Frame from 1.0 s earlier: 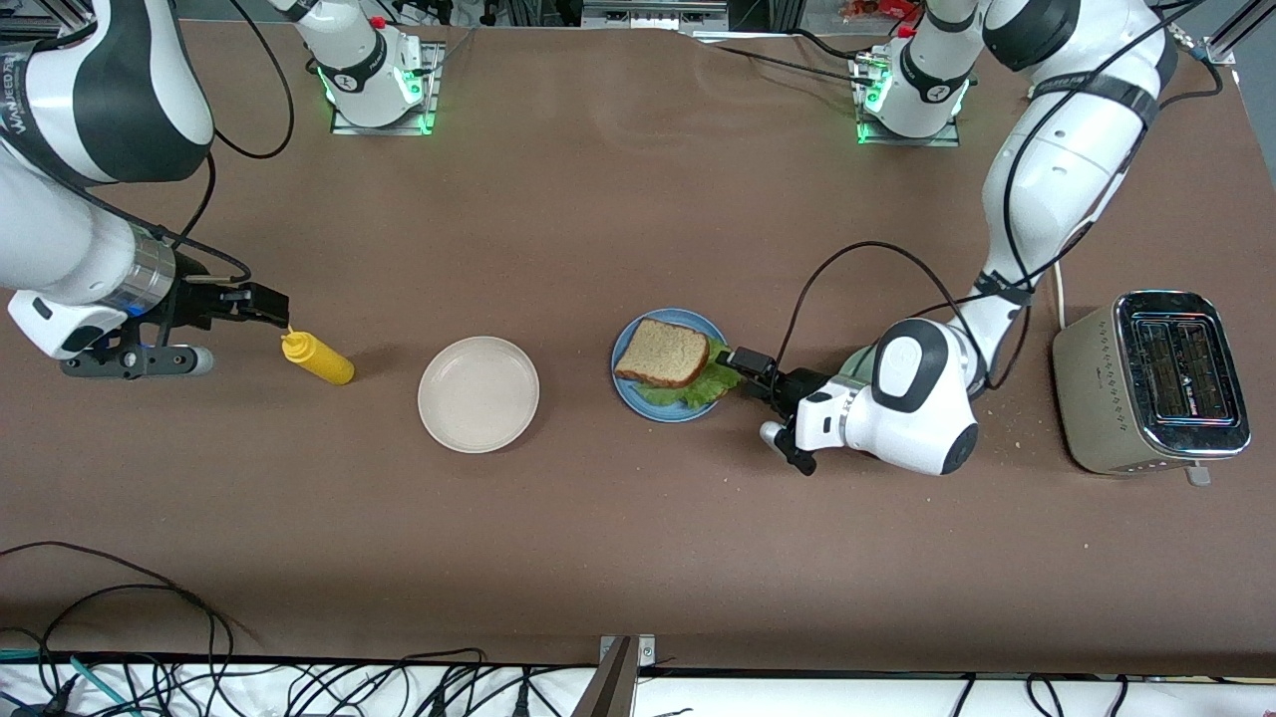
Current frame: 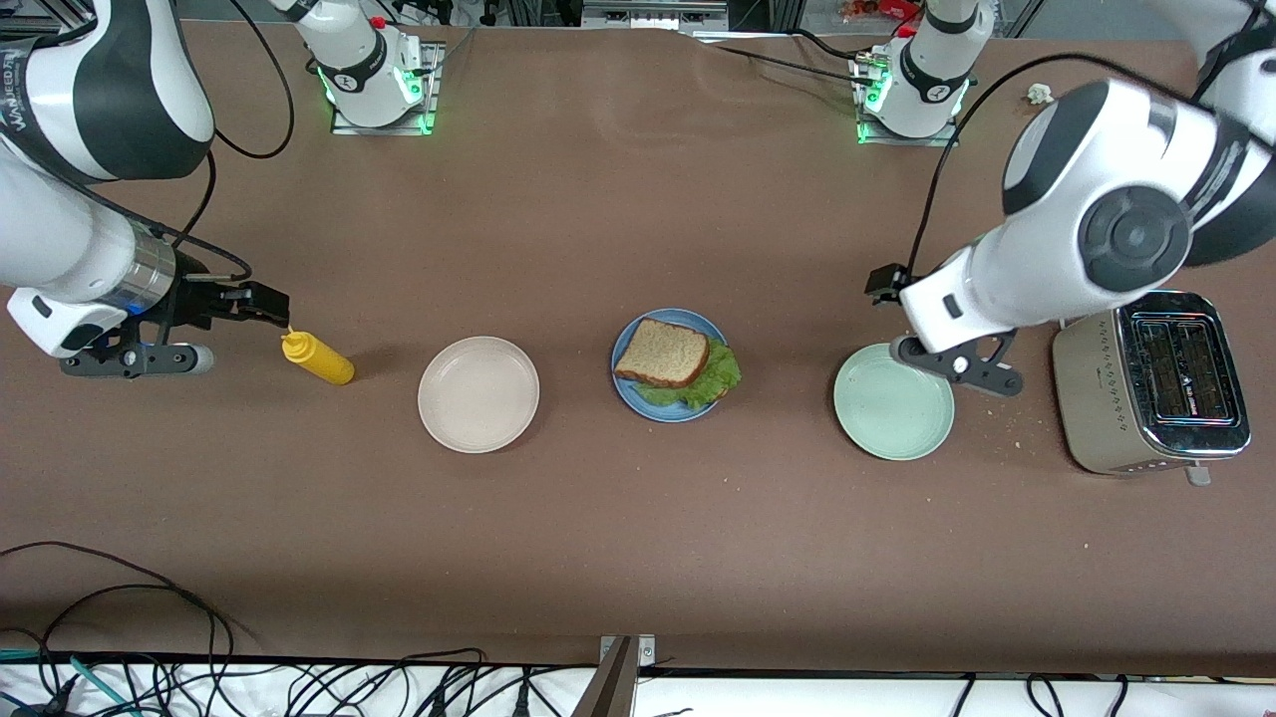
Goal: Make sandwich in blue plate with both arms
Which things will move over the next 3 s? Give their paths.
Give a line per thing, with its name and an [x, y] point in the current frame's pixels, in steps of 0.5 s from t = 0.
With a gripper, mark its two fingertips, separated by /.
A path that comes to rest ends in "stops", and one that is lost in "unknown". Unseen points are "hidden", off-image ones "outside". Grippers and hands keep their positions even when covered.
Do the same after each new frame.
robot's left gripper: [881, 296]/[949, 320] [963, 278]/[1043, 297] [994, 252]/[1078, 267] [992, 230]/[1072, 244] stops

